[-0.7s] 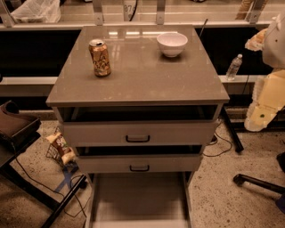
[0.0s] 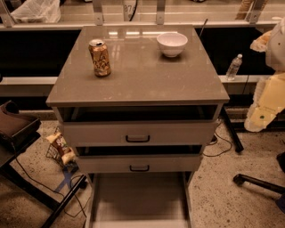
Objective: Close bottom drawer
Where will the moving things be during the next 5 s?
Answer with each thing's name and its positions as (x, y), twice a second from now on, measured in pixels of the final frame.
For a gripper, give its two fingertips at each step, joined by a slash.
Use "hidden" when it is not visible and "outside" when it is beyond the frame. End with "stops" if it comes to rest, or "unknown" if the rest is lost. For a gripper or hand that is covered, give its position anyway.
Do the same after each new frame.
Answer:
white robot gripper with yellow fingers: (251, 47)/(249, 128) (232, 84)/(228, 157) (214, 122)/(206, 186) (202, 148)/(191, 206) (203, 152)/(189, 208) (204, 156)/(188, 210) (207, 171)/(191, 217) (208, 192)/(196, 224) (204, 216)/(200, 226) (201, 218)/(200, 224) (199, 223)/(198, 226)

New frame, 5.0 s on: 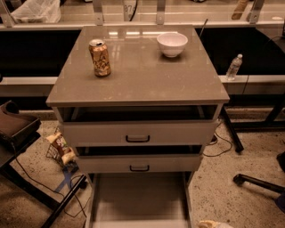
gray drawer with black handle: (140, 204) (140, 204) (140, 204) (140, 204) (140, 204) (140, 203) (140, 198) (140, 192) (140, 185) stops
white robot gripper with yellow fingers: (199, 223)/(198, 226) outside outside outside outside outside outside (163, 218)/(161, 221) (155, 202)/(154, 206) (155, 202)/(154, 205) (155, 199)/(154, 203)

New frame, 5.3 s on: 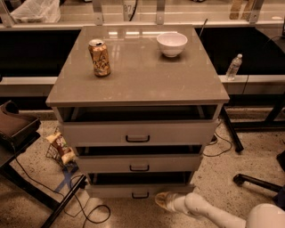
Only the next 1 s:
white robot gripper with yellow fingers: (157, 196)/(156, 199) (158, 187)/(156, 191) (156, 185)/(155, 188)

